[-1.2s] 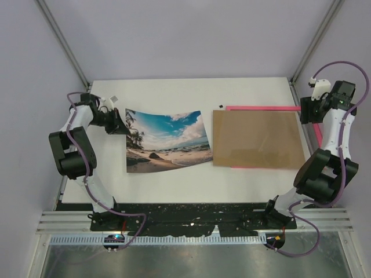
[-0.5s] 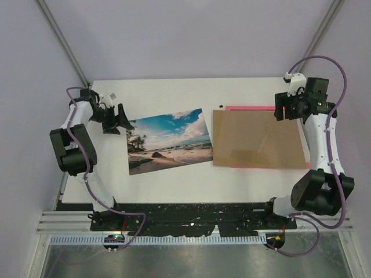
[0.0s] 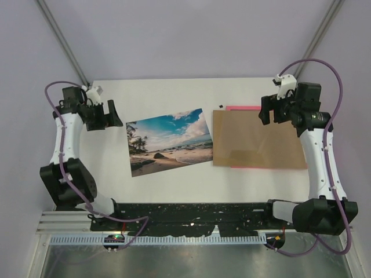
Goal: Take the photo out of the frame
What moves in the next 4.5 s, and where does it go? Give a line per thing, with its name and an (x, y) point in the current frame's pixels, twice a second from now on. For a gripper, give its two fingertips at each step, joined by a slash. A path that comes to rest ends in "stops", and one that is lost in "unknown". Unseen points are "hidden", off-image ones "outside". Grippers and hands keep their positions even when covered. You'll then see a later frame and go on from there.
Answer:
robot's left gripper: (104, 127)/(122, 124) (80, 140)/(102, 137) (82, 144)/(101, 140) (93, 134)/(114, 135) (99, 127)/(121, 131) (100, 129)/(121, 133) (101, 130)/(123, 134) stops
robot's right gripper: (261, 115)/(279, 110) (257, 128)/(276, 123) (257, 125)/(277, 120) (259, 127)/(279, 124) (259, 123)/(279, 120) (257, 125)/(277, 121) (256, 126)/(276, 121) (255, 126)/(275, 121) stops

